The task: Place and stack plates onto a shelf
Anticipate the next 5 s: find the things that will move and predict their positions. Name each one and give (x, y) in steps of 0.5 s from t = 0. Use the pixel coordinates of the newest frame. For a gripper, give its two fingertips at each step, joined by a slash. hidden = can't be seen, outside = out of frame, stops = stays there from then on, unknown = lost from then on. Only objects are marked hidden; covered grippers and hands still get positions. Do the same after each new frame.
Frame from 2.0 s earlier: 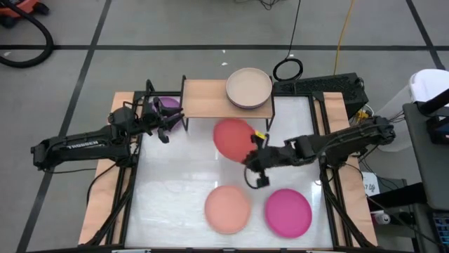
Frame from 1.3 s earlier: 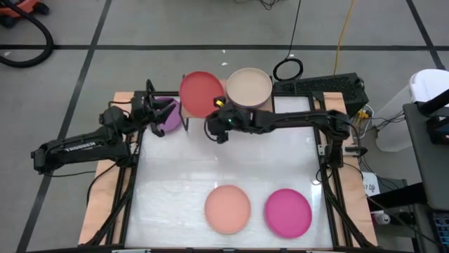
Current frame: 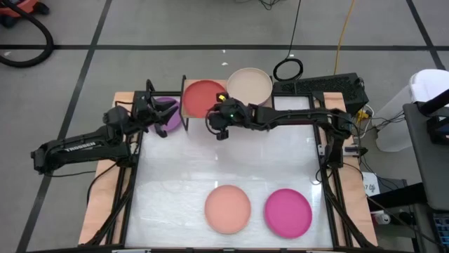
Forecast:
purple plate: (163, 114) (163, 114) (163, 114) (163, 114) (162, 113) (155, 112) (158, 97) (195, 82) (212, 97) (206, 98) (206, 98)
robot's left gripper: (176, 102)/(178, 106) (177, 110)/(180, 115) (162, 129)/(165, 133) (165, 132)/(168, 136) (163, 129)/(166, 133) (166, 137)/(166, 138) (158, 117)/(158, 117) (196, 104)/(196, 105) (207, 113)/(207, 115) (201, 103)/(204, 111) (187, 97)/(194, 109)
robot's right gripper: (208, 117)/(208, 111) (218, 125)/(218, 117) (239, 148)/(239, 140) (251, 146)/(252, 137) (251, 145)/(252, 136) (251, 145)/(252, 137) (251, 145)/(252, 137) (251, 145)/(252, 136) (251, 145)/(252, 137) (251, 144)/(252, 135) (252, 137)/(254, 129)

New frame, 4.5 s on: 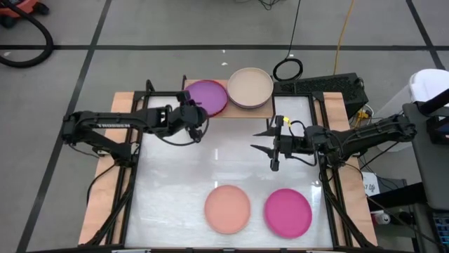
magenta plate: (288, 213) (288, 213) (288, 213) (288, 213) (288, 213) (288, 213) (276, 209) (248, 157) (220, 104) (207, 89) (206, 96)
robot's left gripper: (201, 103)/(204, 111) (187, 97)/(194, 109) (178, 112)/(183, 123) (183, 118)/(187, 129) (184, 120)/(188, 131) (185, 121)/(189, 132) (185, 121)/(189, 132) (185, 121)/(189, 132) (179, 117)/(184, 127) stops
robot's right gripper: (251, 144)/(252, 135) (252, 137)/(254, 129) (248, 141)/(248, 132) (273, 177)/(271, 171) (275, 193)/(274, 187) (275, 194)/(275, 190) (272, 187)/(272, 187) (259, 135)/(259, 135) (243, 73)/(243, 73) (222, 72)/(222, 72) (220, 76)/(221, 75)

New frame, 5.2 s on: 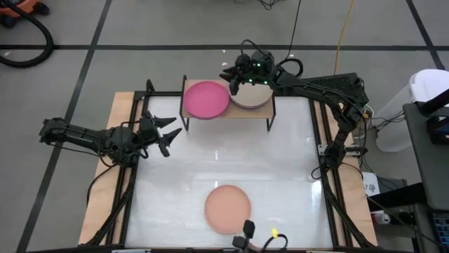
peach plate: (227, 209) (228, 209) (228, 209) (228, 209) (217, 161) (207, 114) (203, 94) (204, 92) stops
robot's left gripper: (177, 118)/(182, 128) (204, 152)/(204, 164) (208, 193)/(201, 200) (214, 204)/(207, 207) (212, 185)/(211, 185) (193, 118)/(193, 118) (192, 111)/(191, 113) (192, 95)/(191, 103) (161, 94)/(163, 96) (152, 108)/(153, 108) (148, 116)/(148, 116)
robot's right gripper: (220, 75)/(222, 71) (239, 93)/(239, 85) (261, 104)/(263, 96) (260, 102)/(262, 94) (260, 101)/(262, 93) (262, 99)/(264, 91) (261, 101)/(263, 93) (261, 101)/(263, 93) (284, 106)/(286, 97) (289, 113)/(289, 112) (302, 118)/(302, 118)

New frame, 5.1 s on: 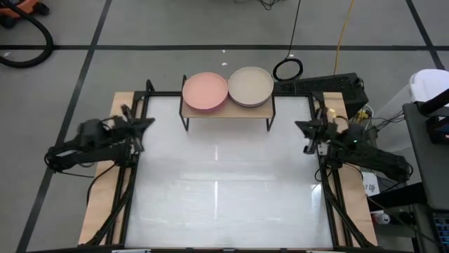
robot's left gripper: (154, 118)/(154, 118) (167, 127)/(167, 127) (172, 129)/(172, 129) stops
robot's right gripper: (297, 121)/(297, 121) (288, 126)/(288, 126) (286, 128)/(286, 128) stops

